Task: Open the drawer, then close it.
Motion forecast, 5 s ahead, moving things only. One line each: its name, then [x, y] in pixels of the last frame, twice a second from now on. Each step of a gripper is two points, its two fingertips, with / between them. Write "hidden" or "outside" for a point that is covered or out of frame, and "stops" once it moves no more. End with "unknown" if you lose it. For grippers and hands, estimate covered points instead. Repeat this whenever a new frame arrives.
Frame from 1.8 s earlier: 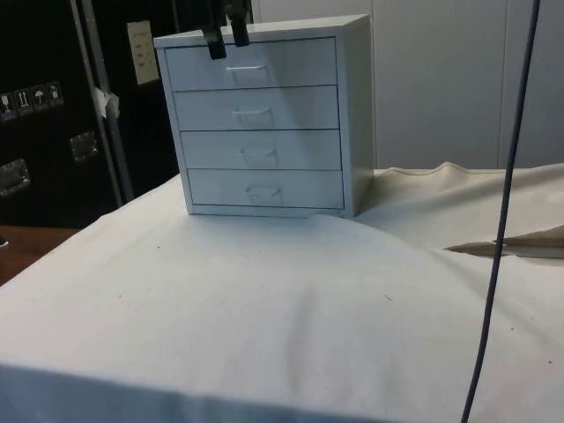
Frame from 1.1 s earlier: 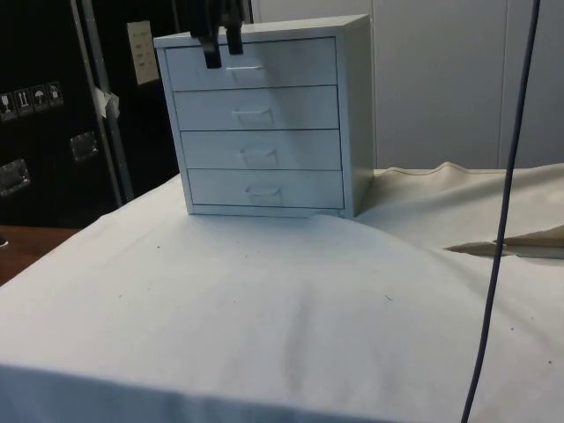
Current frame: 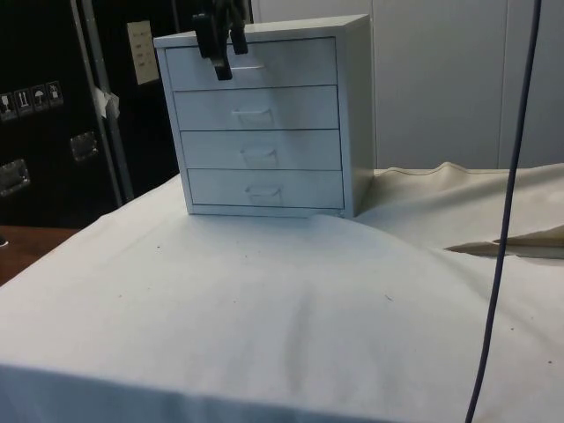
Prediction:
white metal drawer: [253, 64] [253, 64] [253, 64] [253, 64] [253, 64] [251, 65] [249, 66] [247, 66] [245, 67] [241, 66] [234, 69]
black robot gripper: [225, 78]/[241, 53] [228, 80]/[243, 49] [230, 89]/[244, 55] [232, 96]/[246, 60] [233, 100]/[247, 63] [239, 93]/[246, 72] [240, 87]/[244, 78] [237, 86]/[240, 78] [234, 86]/[237, 78] [228, 84]/[231, 77] [217, 90]/[220, 83]

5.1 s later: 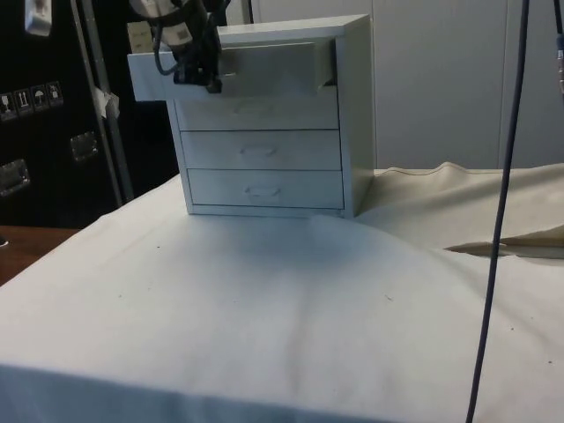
white metal drawer: [233, 70] [227, 78] [224, 80] [226, 86] [231, 94] [233, 97] [233, 97] [233, 97] [234, 94] [236, 88] [239, 82]
black robot gripper: [215, 92]/[218, 85] [204, 101]/[207, 94] [199, 106]/[202, 99] [193, 121]/[202, 97] [187, 139]/[202, 93] [189, 140]/[203, 99] [196, 131]/[203, 113] [204, 123]/[207, 118] [210, 114]/[213, 109] [213, 102]/[216, 97] [220, 90]/[222, 85]

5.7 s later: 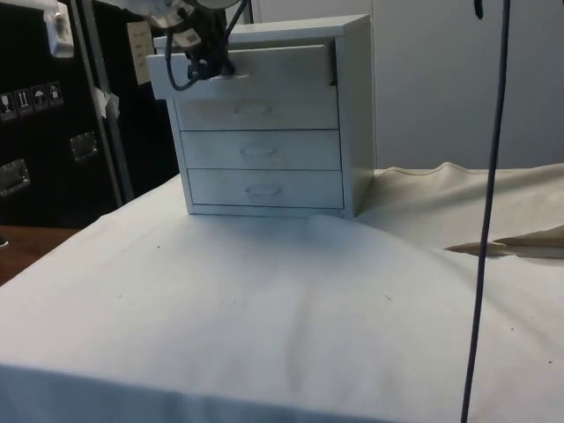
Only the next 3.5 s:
white metal drawer: [243, 72] [249, 66] stops
black robot gripper: [229, 74]/[232, 69] [238, 69]/[241, 64] [242, 63]/[245, 59] [236, 56]/[238, 52] [229, 49]/[232, 45] [220, 47]/[223, 43] [209, 54]/[213, 50] [204, 61]/[207, 56]

